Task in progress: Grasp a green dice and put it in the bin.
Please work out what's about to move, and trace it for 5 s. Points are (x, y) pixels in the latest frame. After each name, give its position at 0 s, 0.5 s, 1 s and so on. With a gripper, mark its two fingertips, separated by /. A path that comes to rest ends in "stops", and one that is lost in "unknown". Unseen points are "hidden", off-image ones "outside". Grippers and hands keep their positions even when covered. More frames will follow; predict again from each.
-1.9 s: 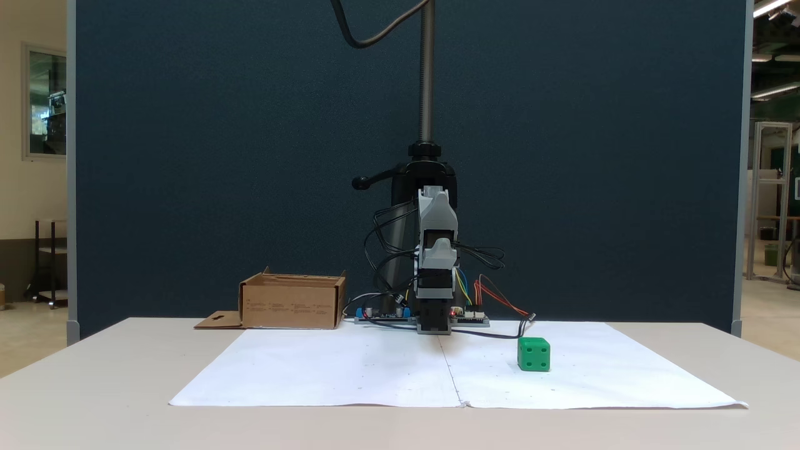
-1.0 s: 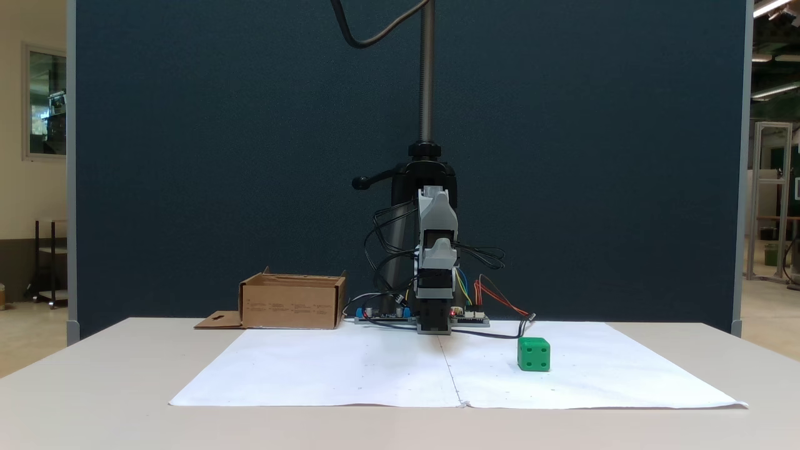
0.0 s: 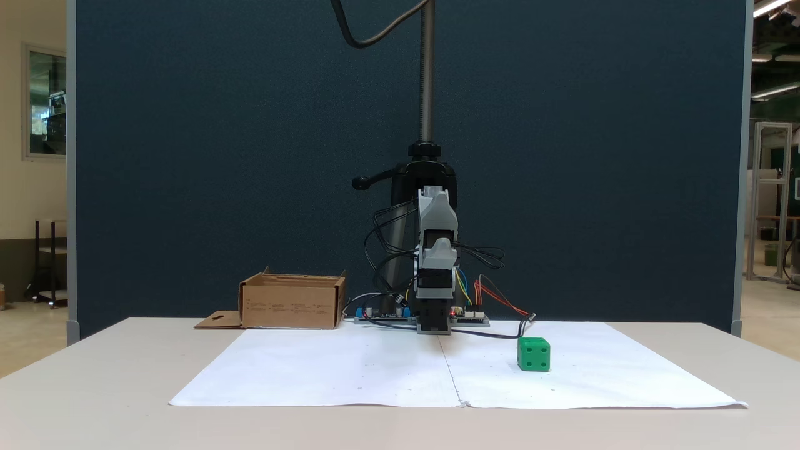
gripper: (443, 175)/(444, 206) (443, 193)/(444, 232) (453, 251)/(451, 288) (459, 265)/(459, 288) (465, 266)/(473, 277) (520, 242)/(520, 257) (549, 238)/(545, 253) (557, 272)/(551, 280) (556, 299)/(551, 302) (551, 305)/(550, 307) (556, 305)/(555, 307)

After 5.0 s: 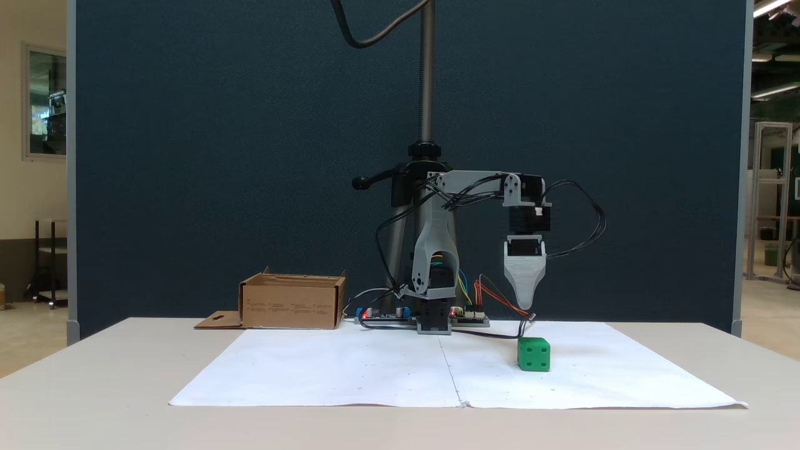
gripper: (556, 305)/(555, 307) (564, 315)/(562, 317) (570, 316)/(566, 318) (571, 321)/(567, 322) (572, 336)/(565, 335) (569, 358)/(563, 354) (562, 373)/(557, 366) (566, 378)/(559, 371) stops

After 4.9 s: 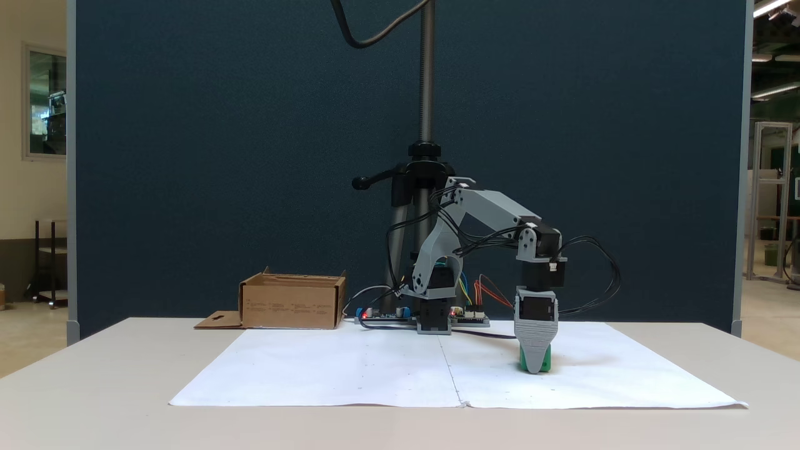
green dice: (536, 355) (514, 321) (406, 260) (318, 236) (302, 241) (304, 252) hidden hidden hidden hidden hidden
gripper: (563, 380)/(561, 377) (539, 342)/(540, 342) (401, 251)/(413, 264) (265, 207)/(277, 222) (293, 219)/(305, 230) (282, 238)/(295, 247) (270, 243)/(284, 253) (258, 216)/(276, 235) (272, 171)/(295, 204) (437, 123)/(444, 170) (458, 220)/(461, 261)

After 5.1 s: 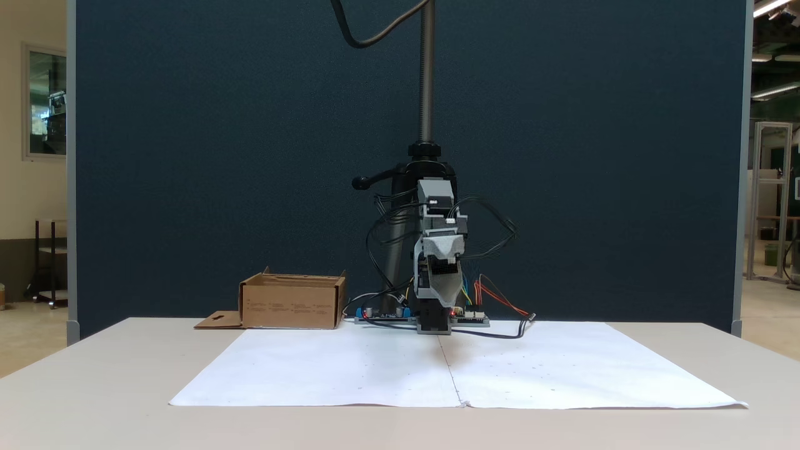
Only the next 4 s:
gripper: (452, 222)/(456, 263) (440, 167)/(451, 210) (448, 193)/(452, 233) (438, 192)/(441, 230) (432, 197)/(437, 234) (439, 197)/(444, 234) stops

